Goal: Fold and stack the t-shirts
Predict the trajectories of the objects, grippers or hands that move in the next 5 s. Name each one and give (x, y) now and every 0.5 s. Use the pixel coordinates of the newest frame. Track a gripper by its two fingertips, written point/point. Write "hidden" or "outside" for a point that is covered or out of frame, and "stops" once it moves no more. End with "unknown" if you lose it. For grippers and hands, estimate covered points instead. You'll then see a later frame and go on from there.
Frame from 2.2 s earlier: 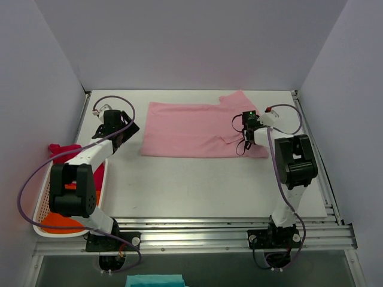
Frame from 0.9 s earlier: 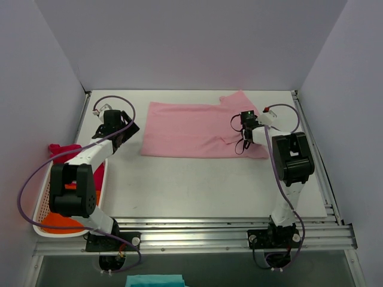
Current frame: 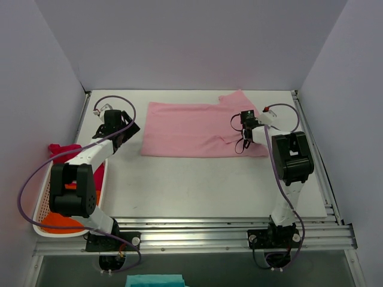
robot's right gripper: (250, 133)/(250, 133) (250, 134)/(250, 134) (250, 131)/(250, 132) (248, 125)/(248, 125) (234, 106)/(244, 117) (239, 109)/(251, 121) (226, 117)/(238, 128) (221, 113)/(232, 124) (222, 116)/(234, 127) (226, 112)/(238, 123) (225, 116)/(237, 127)

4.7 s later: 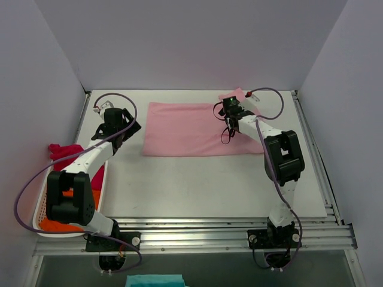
pink t-shirt: (205, 127) (205, 127) (205, 127) (205, 127) (205, 127) (205, 127) (204, 127) (203, 125) (202, 125) (204, 134) (202, 148)
robot's left gripper: (124, 135)/(138, 125) (124, 135)/(138, 125) (124, 135)/(138, 125) (124, 136)/(138, 125) (124, 138)/(139, 128) (134, 143)/(148, 133) (139, 152)/(151, 142) (141, 152)/(152, 142) (147, 147)/(147, 147) (141, 150)/(141, 150) (131, 165)/(137, 158)
robot's right gripper: (226, 113)/(238, 124) (224, 117)/(236, 128) (222, 119)/(234, 129) (217, 113)/(228, 123) (216, 105)/(228, 115) (247, 121)/(259, 134) (244, 146)/(255, 158) (246, 136)/(252, 145) (248, 143)/(248, 143) (253, 158)/(253, 158) (258, 158)/(267, 171)

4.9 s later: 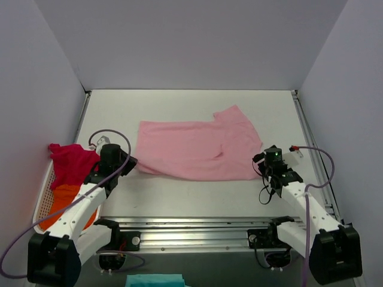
robot's left gripper: (133, 163)/(136, 159) (124, 164)/(137, 150) (124, 132)/(137, 120) (125, 125)/(136, 113) (129, 125)/(139, 114) (129, 127)/(140, 116) (129, 126)/(139, 114) (137, 126)/(146, 117) (144, 123)/(144, 123) (142, 121)/(142, 121) (138, 116)/(138, 116)
robot's right gripper: (258, 158)/(266, 170) (265, 146)/(274, 160) (246, 103)/(256, 113) (244, 101)/(254, 109) (228, 100)/(238, 107) (231, 106)/(231, 106) (232, 105)/(232, 105) (232, 105)/(232, 105) (232, 105)/(232, 105) (235, 110)/(235, 110) (240, 108)/(240, 108)

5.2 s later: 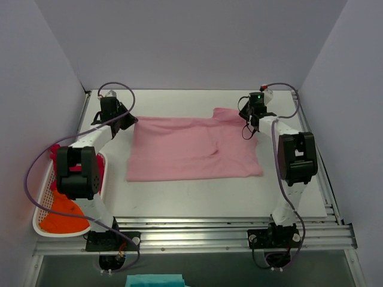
pink t-shirt: (196, 147) (193, 154) (191, 160) (191, 160) (191, 160) (183, 152) (174, 137) (172, 137) (172, 138) (170, 137) (183, 140)
robot's left gripper: (137, 119)/(137, 119) (131, 130)/(131, 130) (117, 155)/(131, 143) (113, 151)/(127, 138) (127, 152)/(142, 141) (129, 150)/(143, 139) (127, 147)/(141, 136) (124, 143)/(138, 132) (123, 144)/(138, 134) (120, 147)/(135, 136) (122, 150)/(136, 139)
robot's right gripper: (241, 112)/(241, 112) (242, 122)/(242, 122) (247, 145)/(262, 158) (247, 146)/(261, 159) (237, 152)/(251, 164) (232, 138)/(232, 138) (194, 92)/(203, 100) (212, 99)/(228, 109) (166, 167)/(184, 171) (155, 170)/(159, 171) (189, 173)/(189, 173)

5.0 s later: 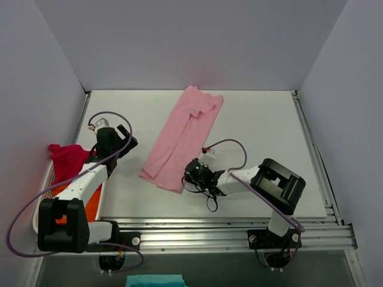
pink t-shirt: (183, 140) (199, 141) (199, 141) (199, 141) (199, 141) (199, 141) (198, 141) (199, 142) (199, 143) stops
robot's left gripper: (121, 150)/(136, 139) (131, 149)/(147, 140) (132, 150)/(147, 141) (128, 148)/(143, 138) (127, 148)/(142, 138) (127, 149)/(141, 139) (126, 149)/(141, 139) (127, 149)/(141, 139) (127, 150)/(142, 140) (128, 151)/(142, 141) (137, 153)/(153, 145)
robot's right gripper: (185, 173)/(185, 173) (218, 172)/(233, 182) (180, 165)/(191, 169) (171, 168)/(180, 170) (172, 168)/(179, 169) (174, 171)/(180, 172) (178, 173)/(178, 173) (182, 173)/(182, 173) (193, 175)/(193, 175) (195, 176)/(210, 182) (205, 173)/(213, 176)

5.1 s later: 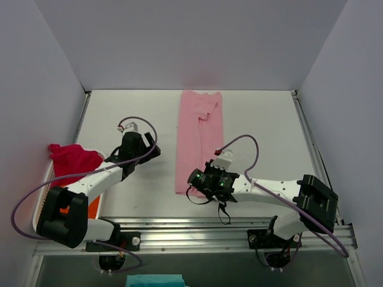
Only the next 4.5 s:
pink t-shirt: (200, 145) (200, 145) (200, 145) (200, 145) (200, 145) (200, 145) (201, 147) (202, 149) (202, 147) (201, 137)
robot's left gripper: (143, 156)/(159, 149) (144, 156)/(161, 149) (144, 157)/(161, 150) (145, 155)/(162, 148) (161, 186)/(177, 182) (177, 181)/(192, 178) (178, 190)/(191, 187) (184, 192)/(184, 192) (178, 191)/(178, 191) (181, 165)/(181, 165)
robot's right gripper: (207, 173)/(207, 173) (188, 172)/(188, 172) (203, 178)/(203, 178) (203, 172)/(222, 178) (226, 181)/(243, 189) (216, 184)/(228, 189) (220, 188)/(221, 188) (220, 189)/(220, 189) (223, 187)/(223, 187) (221, 165)/(221, 165)

